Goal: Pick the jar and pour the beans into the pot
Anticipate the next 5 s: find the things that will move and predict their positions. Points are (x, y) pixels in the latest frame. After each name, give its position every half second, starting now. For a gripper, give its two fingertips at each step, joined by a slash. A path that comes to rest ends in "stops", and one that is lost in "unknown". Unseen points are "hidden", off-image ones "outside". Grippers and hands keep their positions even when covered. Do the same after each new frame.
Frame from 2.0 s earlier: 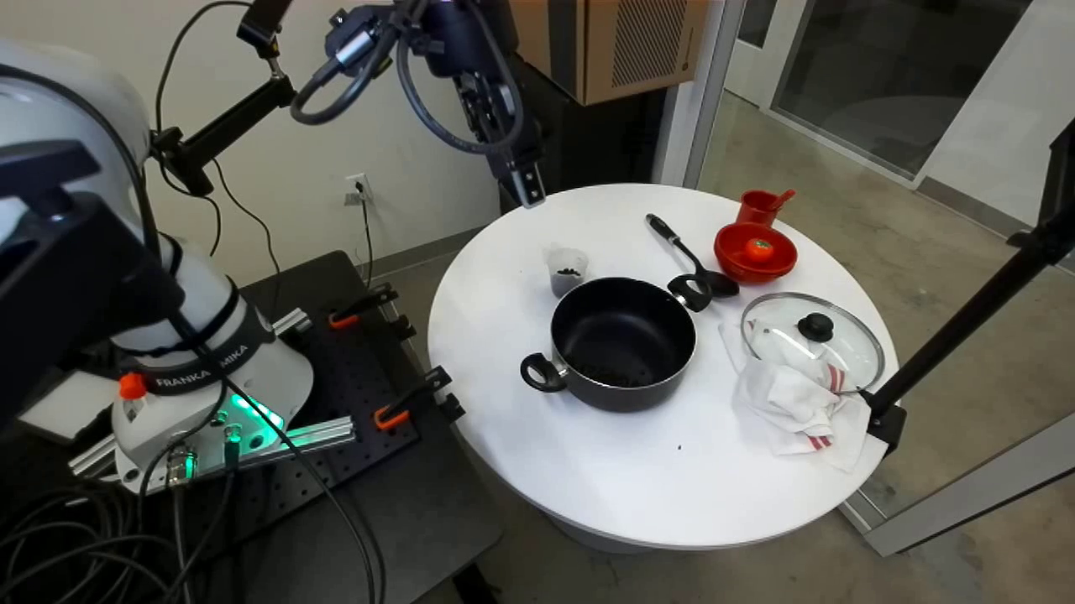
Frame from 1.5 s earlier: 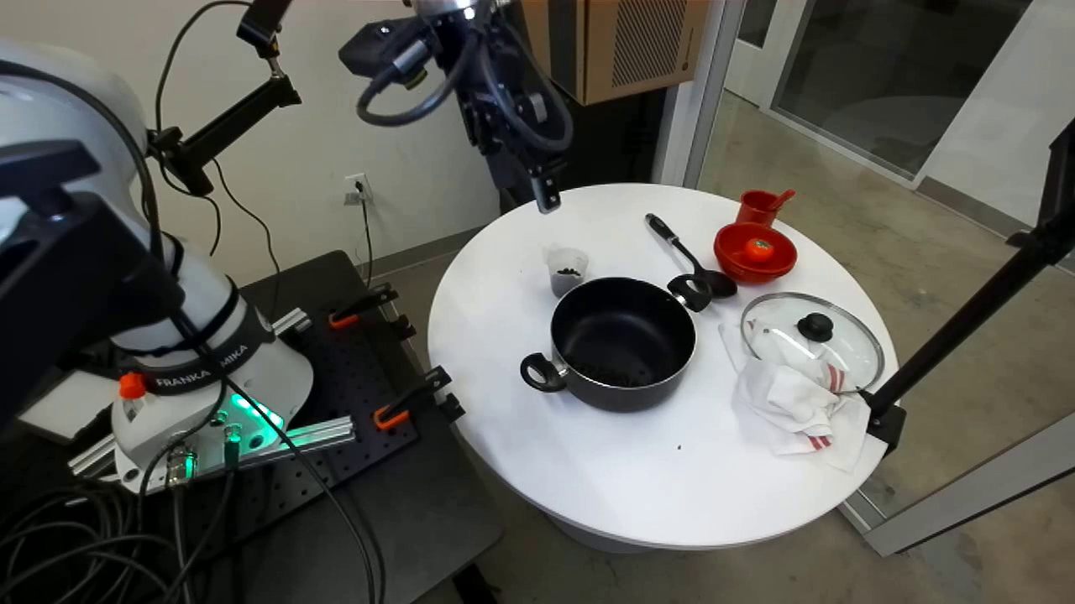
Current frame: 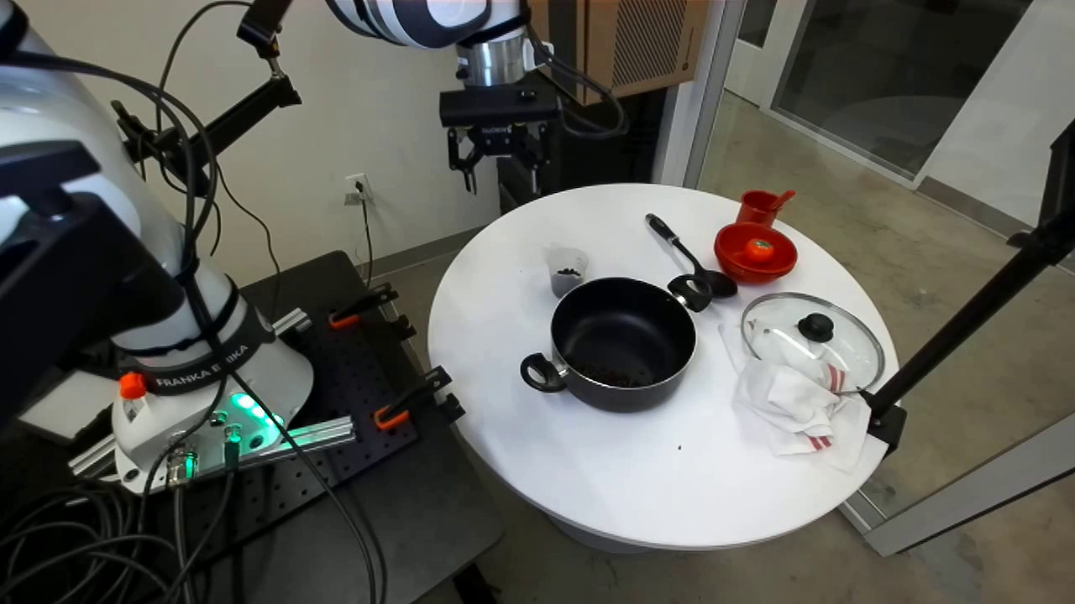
gripper: (532, 191)/(477, 193) (530, 194)/(475, 197) (509, 203)/(459, 206) (542, 214)/(500, 224) (548, 212)/(512, 228) (561, 206)/(528, 223) (575, 226)/(542, 242) (574, 240)/(541, 254) (570, 246)/(537, 259) (561, 252)/(538, 261) (555, 256)/(545, 260)

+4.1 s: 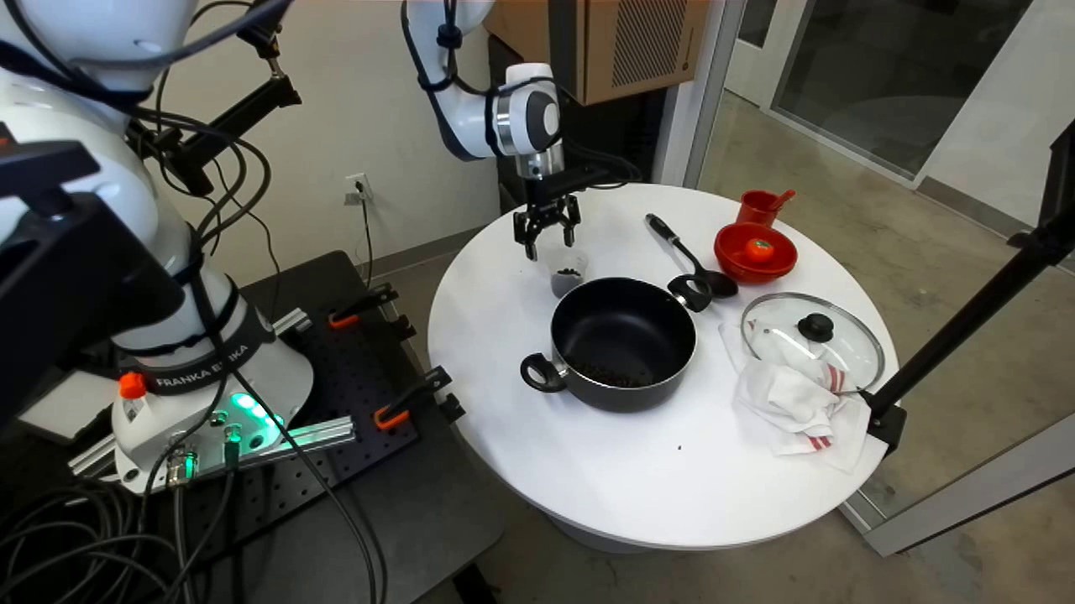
clear plastic measuring jar: (564, 272) (563, 274) (561, 275) (585, 227) (596, 211) (593, 223) (585, 224) (582, 228) (576, 233) (569, 236) (574, 247)
dark beans: (566, 282) (564, 284) (563, 285) (584, 239) (592, 224) (585, 232) (575, 229) (573, 230) (568, 234) (560, 237) (566, 247)
gripper: (568, 247)/(535, 260) (558, 253)/(541, 261) (554, 254)/(544, 257) (581, 201)/(569, 202) (596, 173)/(583, 173) (598, 198)/(586, 197) (593, 192)/(581, 192) (591, 197)/(579, 202) (608, 218)/(594, 225) (586, 208)/(574, 215) (583, 226)/(571, 232)

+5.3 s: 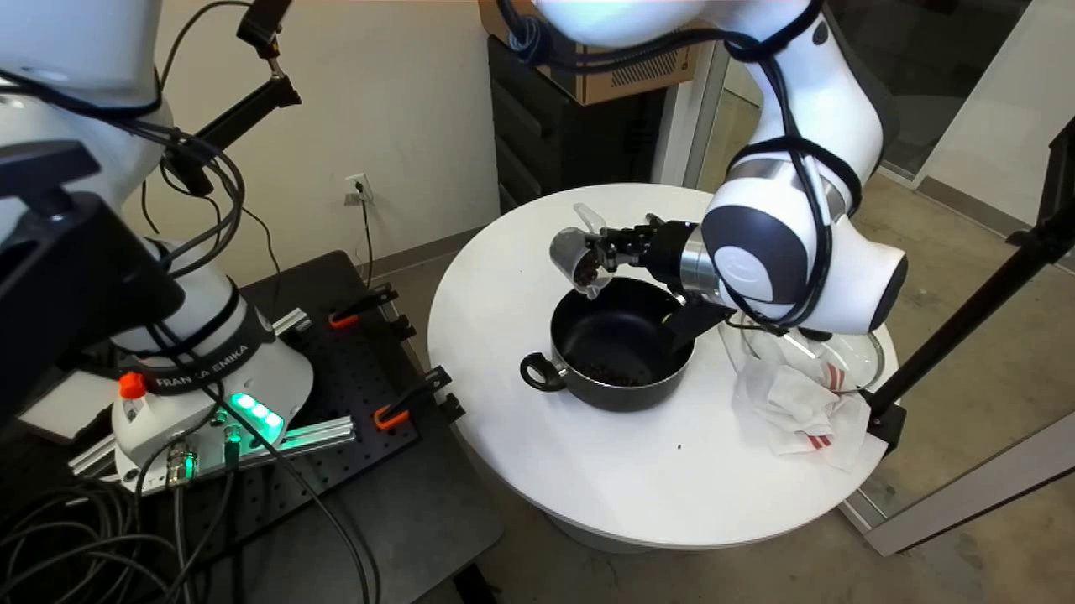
clear plastic measuring jar: (581, 257) (598, 239) (611, 220) (618, 200) (628, 190) (634, 190) (621, 193) (595, 197) (570, 204) (561, 220) (560, 239)
dark beans: (574, 257) (593, 243) (608, 230) (615, 253) (616, 341) (613, 352) stops
gripper: (600, 235)/(587, 240) (619, 226)/(605, 230) (633, 211)/(618, 215) (640, 192)/(625, 196) (654, 179)/(638, 182) (670, 191)/(654, 191) (646, 192)/(632, 192) (616, 177)/(604, 178) (584, 177)/(573, 179) (542, 185)/(535, 188) (543, 212)/(539, 216)

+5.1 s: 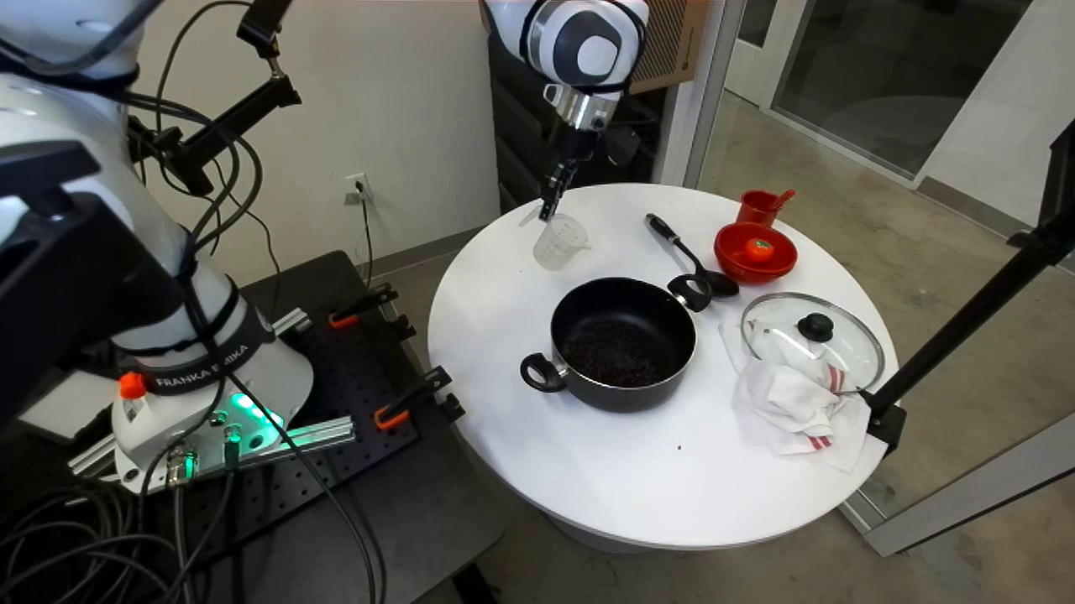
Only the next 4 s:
clear plastic measuring jar: (559, 242) (589, 245) (609, 230) (610, 243) (595, 260) (588, 266) stops
gripper: (547, 216)/(543, 221) (571, 229)/(570, 236) (587, 217)/(589, 225) (593, 236)/(596, 245) (572, 255)/(575, 263) (565, 259)/(569, 274) (542, 253)/(542, 279) (545, 195)/(530, 219) (618, 141)/(590, 168)

